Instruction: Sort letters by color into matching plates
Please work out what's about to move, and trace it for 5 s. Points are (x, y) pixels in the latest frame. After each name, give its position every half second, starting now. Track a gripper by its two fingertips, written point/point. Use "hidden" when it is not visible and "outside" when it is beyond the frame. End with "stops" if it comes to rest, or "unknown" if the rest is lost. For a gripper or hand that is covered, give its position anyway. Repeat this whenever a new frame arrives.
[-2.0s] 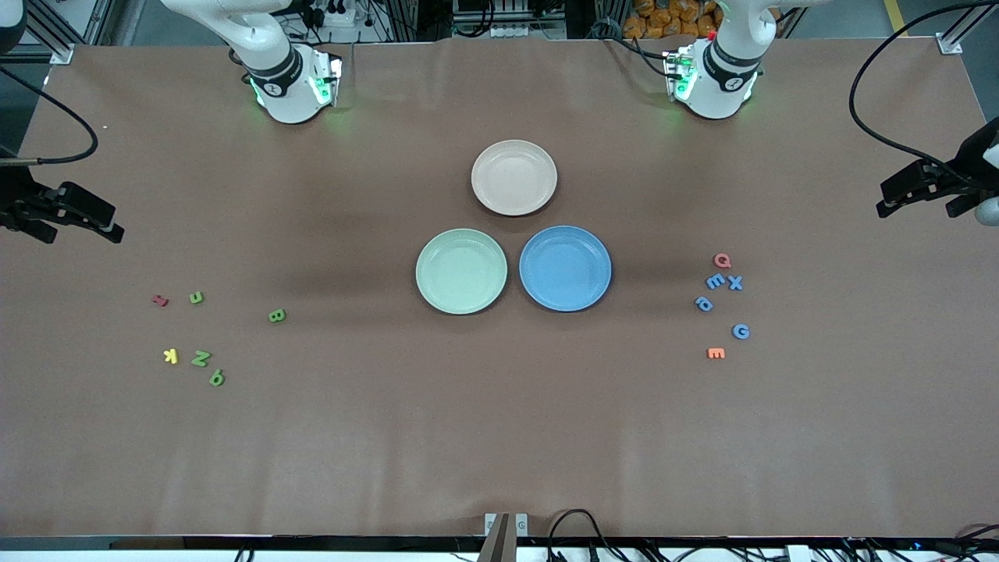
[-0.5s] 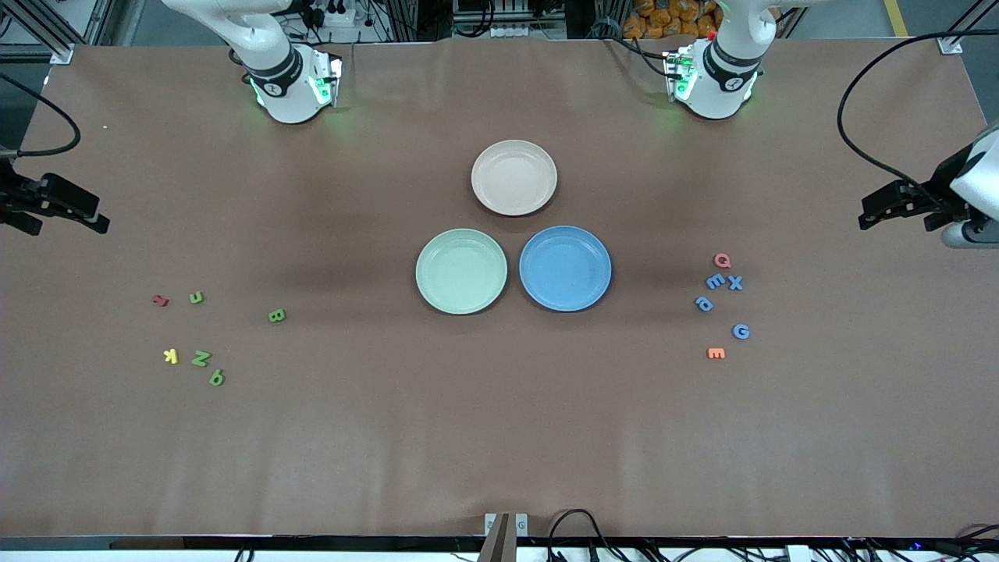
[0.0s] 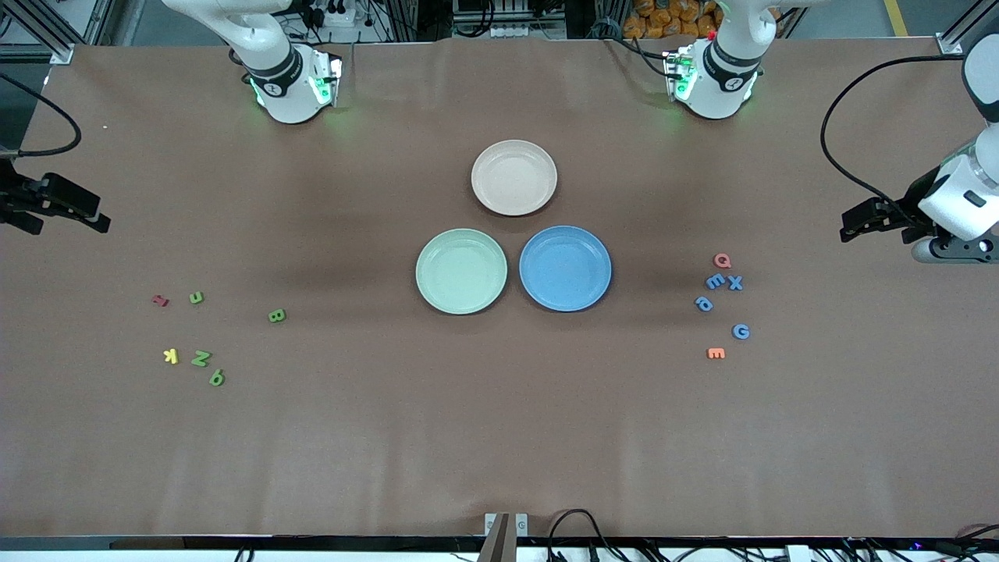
robot's left gripper: (844, 239)/(901, 239) (830, 249)/(884, 250) (814, 260)/(865, 260) (800, 272)/(849, 273) (787, 289)/(834, 292) (765, 297)/(810, 302) (755, 313)/(800, 317) (747, 319)/(789, 324) (739, 326)/(778, 330) (735, 331)/(770, 336) (732, 334)/(764, 338)
robot's right gripper: (44, 229)/(106, 227) (49, 229)/(110, 227) (72, 236)/(129, 236) (128, 267)/(172, 275) (167, 276)/(205, 291) (204, 298)/(240, 314) (229, 309)/(264, 324) (247, 313)/(281, 328) (255, 310)/(288, 325) (258, 309)/(289, 323) (268, 314)/(281, 320)

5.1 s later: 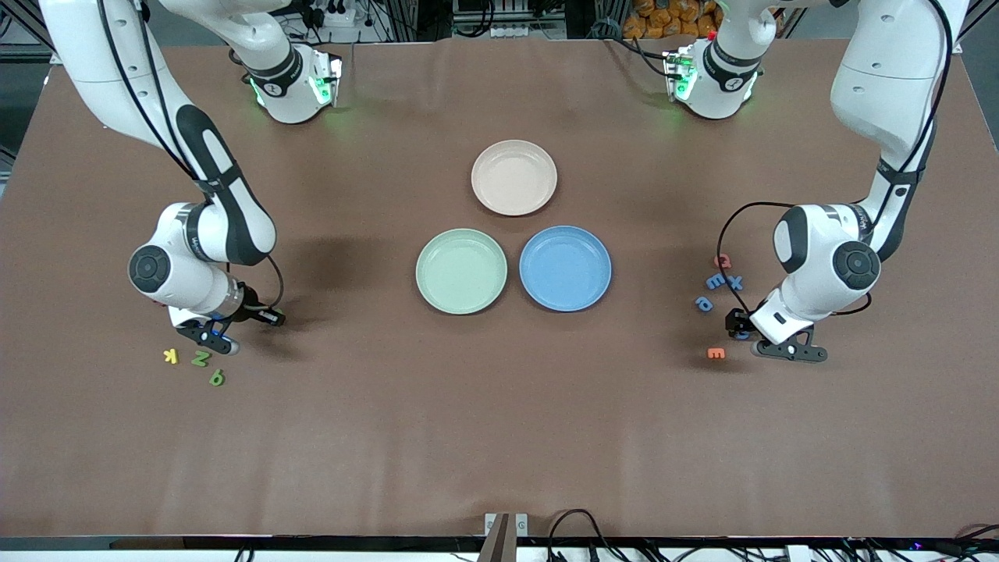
green letter B: (276, 315) (276, 315) hidden hidden hidden hidden hidden hidden hidden hidden (443, 283)
robot's left gripper: (732, 334)/(763, 338) (729, 334)/(757, 338) (730, 335)/(754, 338) (733, 336)/(748, 338) (734, 340)/(749, 342) (730, 333)/(746, 334) (697, 316)/(713, 316) (652, 302)/(668, 301) (609, 280)/(624, 278) (582, 259)/(597, 257) (567, 256)/(581, 253)
robot's right gripper: (268, 314)/(281, 320) (269, 314)/(282, 320) (284, 313)/(298, 319) (326, 304)/(340, 310) (373, 289)/(387, 295) (415, 277)/(428, 283) (439, 271)/(452, 278) (427, 269)/(458, 286) (371, 296)/(406, 314) (304, 321)/(341, 336) (236, 336)/(272, 348)

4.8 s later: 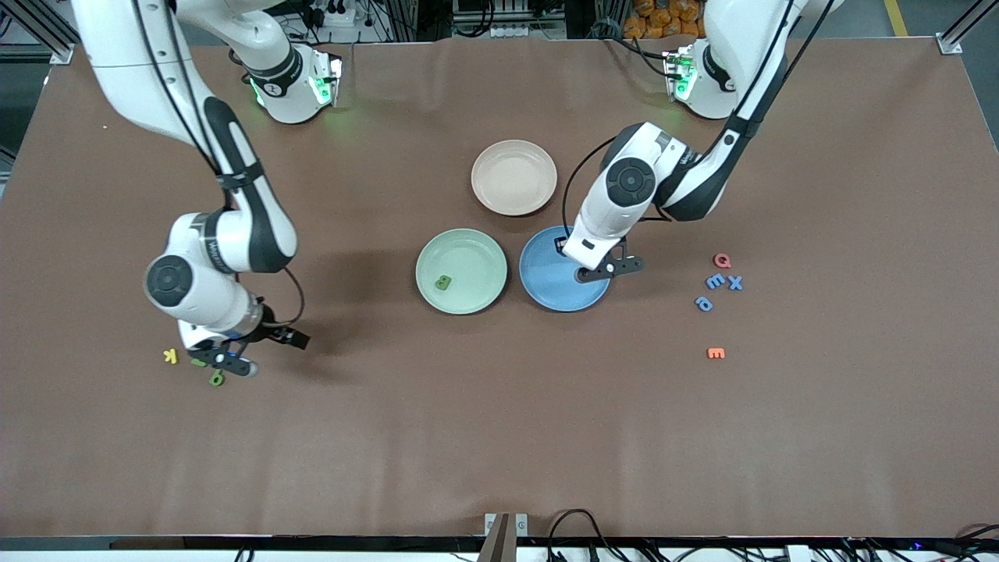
robot's left gripper: (571, 255)/(586, 252) (565, 257)/(580, 253) (555, 261)/(593, 252) (571, 272)/(610, 263) (592, 284)/(631, 274) (615, 291)/(655, 282) (637, 293)/(676, 284) (666, 301)/(704, 288) (673, 307)/(708, 291) (675, 310)/(706, 294) (680, 311)/(704, 298)
robot's right gripper: (264, 331)/(301, 344) (215, 339)/(252, 351) (205, 349)/(242, 361) (199, 356)/(234, 369) (191, 370)/(227, 383) (194, 377)/(229, 390) (194, 376)/(229, 389) (202, 373)/(235, 386) (207, 375)/(231, 383) stops

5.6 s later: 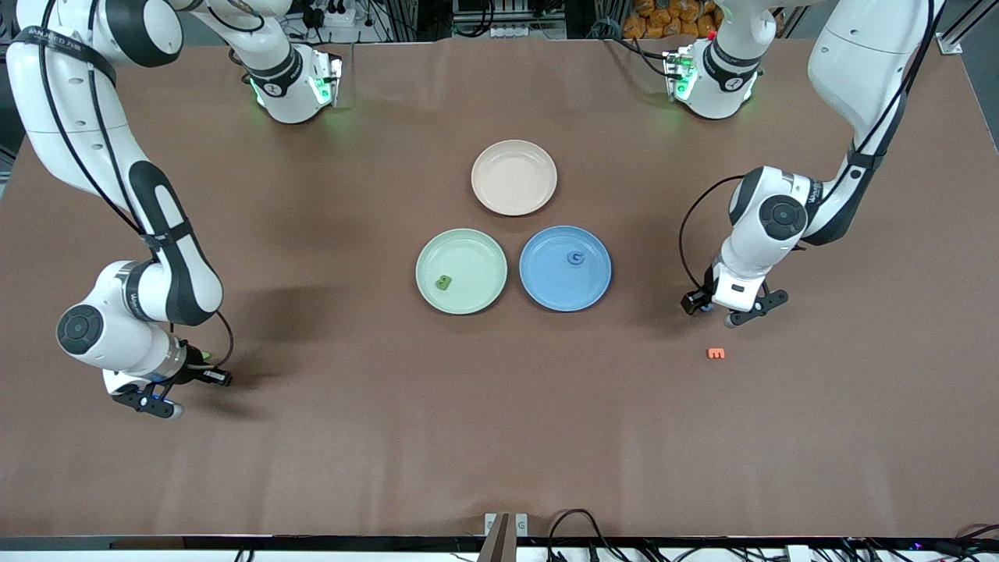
green letter P: (217, 378) hidden hidden hidden hidden hidden (434, 274) stops
robot's left gripper: (689, 312)/(712, 301) (692, 313)/(713, 302) (694, 312)/(710, 304) (697, 311)/(706, 306) (695, 312)/(705, 308) (684, 308)/(694, 304) (673, 299)/(684, 294) (654, 289)/(664, 284) (633, 277)/(643, 271) (608, 259)/(618, 253) (595, 251)/(604, 244)
robot's right gripper: (216, 378)/(227, 381) (238, 365)/(249, 368) (298, 342)/(308, 346) (352, 313)/(363, 317) (403, 279)/(414, 282) (429, 260)/(441, 262) (416, 258)/(447, 265) (387, 278)/(427, 289) (343, 300)/(383, 311) (263, 322)/(303, 333) (208, 322)/(248, 331)

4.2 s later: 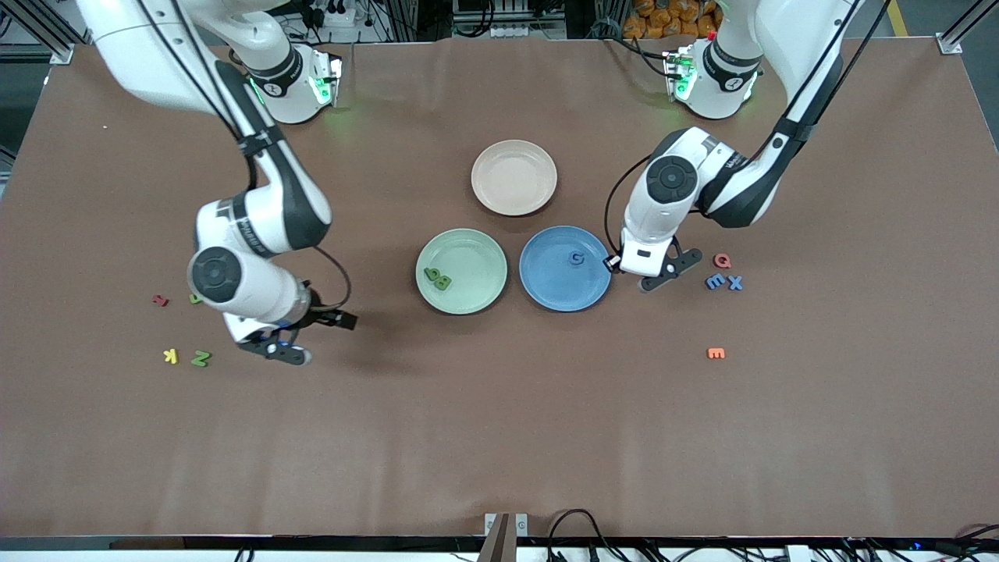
robot's left gripper: (622, 270)/(632, 264) (600, 254)/(610, 248) (592, 250)/(601, 244) (583, 254)/(593, 247) (573, 260)/(600, 242) (581, 260)/(609, 242) (600, 262)/(631, 248) (622, 267)/(656, 258) (633, 268)/(669, 264) (634, 268)/(676, 266) (637, 269)/(681, 269)
robot's right gripper: (309, 312)/(350, 323) (235, 325)/(275, 334) (194, 323)/(233, 332) (183, 328)/(220, 338) (176, 342)/(213, 353) (177, 349)/(212, 361) (177, 356)/(213, 367) (187, 360)/(210, 368) (192, 363)/(205, 367) stops

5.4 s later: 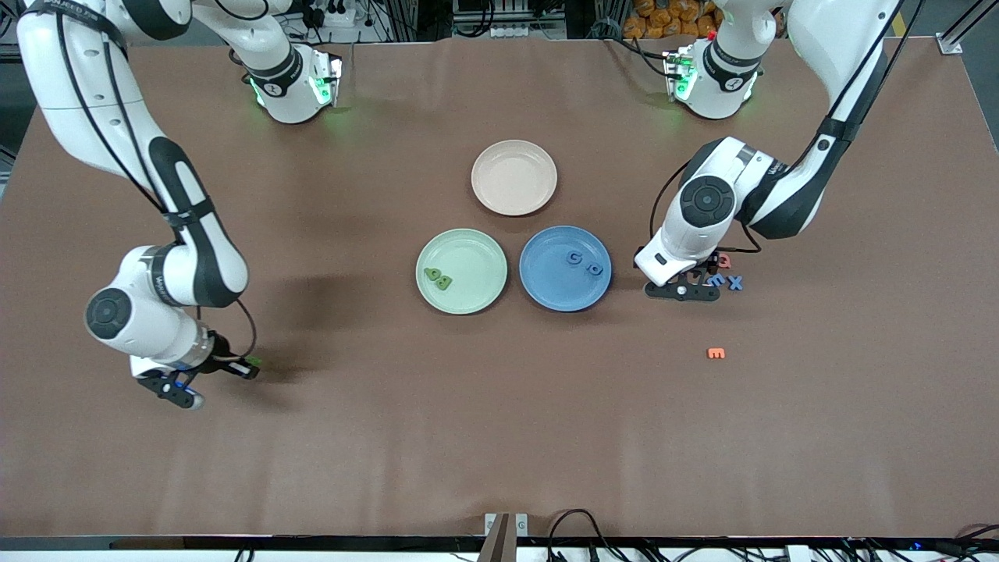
green letter N: (253, 365) (330, 345) (402, 310) (447, 280) (455, 272) stops
robot's left gripper: (648, 271)/(692, 273) (646, 273)/(690, 276) (644, 267)/(689, 272) (645, 267)/(690, 275) (644, 263)/(688, 276) (649, 264)/(690, 283) (658, 269)/(697, 290) (663, 266)/(700, 288) (675, 265)/(710, 290) (687, 270)/(720, 297) (690, 273)/(719, 302)
robot's right gripper: (242, 367)/(254, 373) (320, 350)/(332, 357) (391, 306)/(405, 313) (430, 278)/(444, 285) (437, 272)/(451, 278) (442, 267)/(458, 274) (421, 267)/(458, 284) (354, 301)/(391, 317) (283, 323)/(322, 336) (222, 325)/(262, 334) (180, 313)/(218, 322)

